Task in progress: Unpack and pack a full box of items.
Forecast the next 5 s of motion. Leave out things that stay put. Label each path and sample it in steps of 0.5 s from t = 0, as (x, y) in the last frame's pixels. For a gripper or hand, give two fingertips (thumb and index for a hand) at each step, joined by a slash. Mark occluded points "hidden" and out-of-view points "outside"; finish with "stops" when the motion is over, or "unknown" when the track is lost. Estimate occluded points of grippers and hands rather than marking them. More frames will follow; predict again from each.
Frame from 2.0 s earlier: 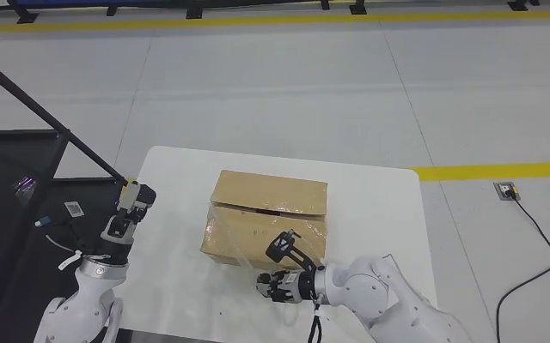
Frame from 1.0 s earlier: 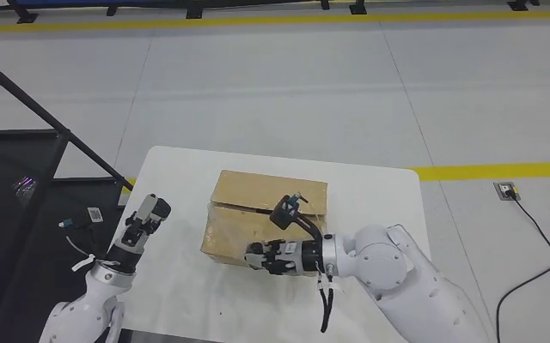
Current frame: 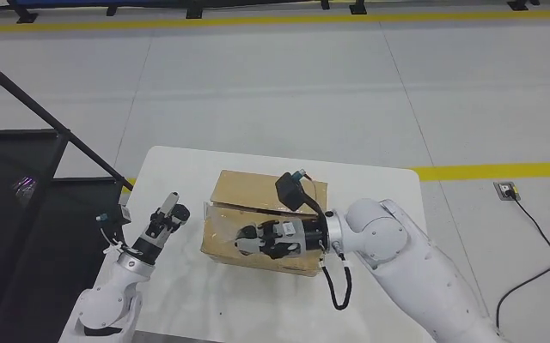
clear tape strip: (221, 224) (222, 217) (224, 214) (227, 213) (231, 211) (227, 205) (226, 200) (226, 201) (231, 210) (240, 218) (247, 215)
robot's left gripper: (182, 207)/(174, 194) (178, 206)/(164, 195) (176, 205)/(160, 191) (179, 205)/(165, 191) (178, 207)/(163, 193) (183, 198)/(192, 188) (197, 201)/(219, 191) (191, 201)/(214, 187) (187, 191)/(202, 176) (187, 202)/(187, 194) (201, 214)/(190, 214)
robot's right gripper: (234, 244)/(234, 244) (227, 233)/(227, 233) (228, 237)/(228, 236) (240, 233)/(240, 233) (244, 234)/(244, 233) (247, 233)/(247, 233) (248, 235)/(249, 235) (250, 236)/(250, 236) (247, 234)/(247, 233) (250, 230)/(250, 229) (250, 203)/(250, 202)

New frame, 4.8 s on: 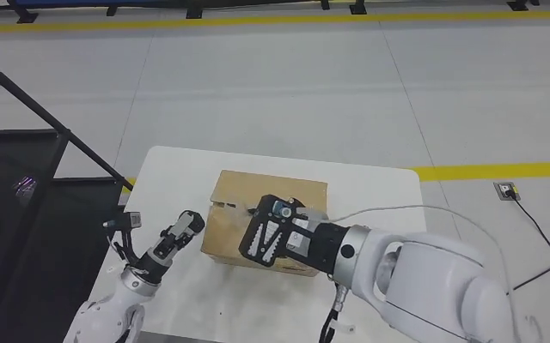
clear tape strip: (247, 215) (247, 214) (250, 211) (255, 207) (256, 208) (255, 208) (252, 199) (249, 196) (247, 215) (246, 220) (246, 221)
robot's left gripper: (197, 214)/(188, 215) (205, 209)/(199, 199) (231, 226)/(221, 213) (246, 229)/(228, 212) (245, 221)/(234, 211) (234, 211)/(233, 210) (211, 197)/(211, 197) (192, 192)/(192, 192) (205, 192)/(204, 192) stops
robot's right gripper: (250, 214)/(250, 213) (250, 205)/(250, 204) (245, 206)/(246, 205) (249, 208)/(249, 207) (251, 210)/(252, 209) (256, 213)/(257, 212) (262, 234)/(278, 196) (281, 238)/(316, 178) (286, 235)/(322, 181) (280, 266)/(296, 206) (279, 273)/(298, 225)

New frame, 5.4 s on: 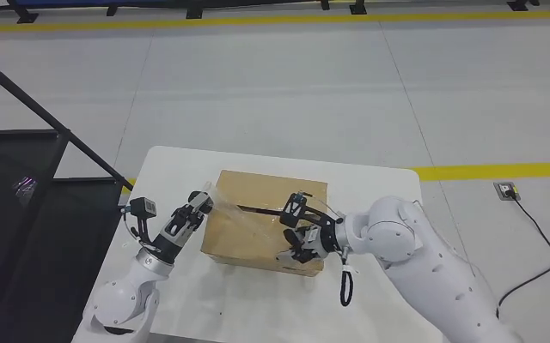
clear tape strip: (247, 223) (247, 223) (249, 211) (251, 207) (253, 207) (254, 207) stops
robot's left gripper: (207, 192)/(206, 192) (205, 192)/(205, 191) (201, 194)/(201, 194) (200, 197)/(200, 197) (203, 199)/(203, 199) (207, 201)/(207, 201) (207, 201)/(207, 201) (207, 202)/(207, 202) (209, 201)/(209, 201) stops
robot's right gripper: (276, 261)/(288, 236) (280, 244)/(281, 243) (288, 224)/(289, 223) (287, 215)/(287, 214) (290, 212)/(290, 212) (287, 216)/(293, 206) (287, 216)/(295, 203) (279, 198)/(290, 185) (273, 201)/(273, 200) (274, 208)/(275, 207) (271, 213)/(272, 213)

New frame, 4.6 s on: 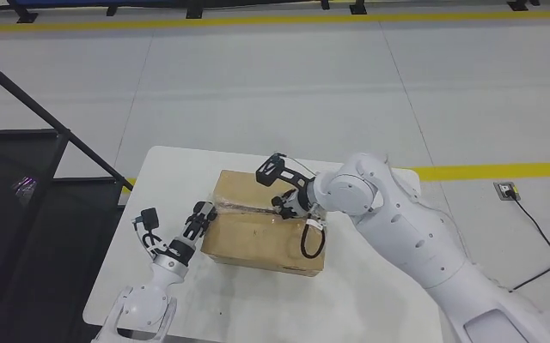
robot's left gripper: (210, 202)/(211, 201) (212, 202)/(212, 202) (212, 204)/(212, 203) (208, 205)/(209, 202) (205, 210)/(209, 200) (190, 203)/(194, 191) (224, 202)/(229, 193) (234, 201)/(240, 191) (235, 201)/(240, 192) (233, 202)/(237, 193) (229, 203)/(234, 193)
robot's right gripper: (274, 210)/(274, 209) (272, 215)/(272, 214) (271, 217)/(271, 217) (271, 219)/(271, 219) (271, 219)/(271, 218) (270, 217)/(271, 217) (268, 210)/(268, 210) (268, 209)/(268, 209) (256, 214)/(257, 214) (267, 212)/(267, 212) (294, 218)/(294, 218)

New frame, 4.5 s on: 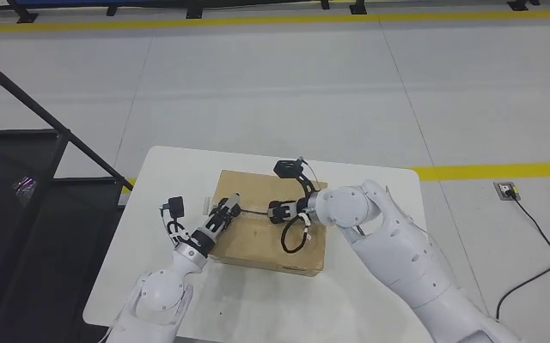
brown cardboard box: (266, 223) (266, 223) (267, 223) (268, 223) (269, 223) (272, 223) (276, 223) stops
clear tape strip: (255, 212) (257, 212) (258, 213) (260, 214) (260, 214) (263, 213) (266, 214) stops
robot's left gripper: (233, 202)/(237, 193) (229, 203)/(234, 193) (209, 201)/(212, 190) (208, 205)/(210, 193) (206, 206)/(205, 193) (211, 207)/(210, 194) (214, 208)/(212, 196) (215, 210)/(213, 198) (213, 208)/(211, 196) (210, 206)/(208, 194) (202, 205)/(196, 188)
robot's right gripper: (267, 212)/(267, 212) (294, 218)/(294, 218) (306, 219)/(306, 219) (303, 213)/(304, 213) (289, 213)/(290, 213) (276, 210)/(277, 210) (250, 209)/(250, 209) (231, 206)/(231, 206) (229, 206)/(230, 206) (238, 202)/(238, 202) (262, 216)/(263, 216)

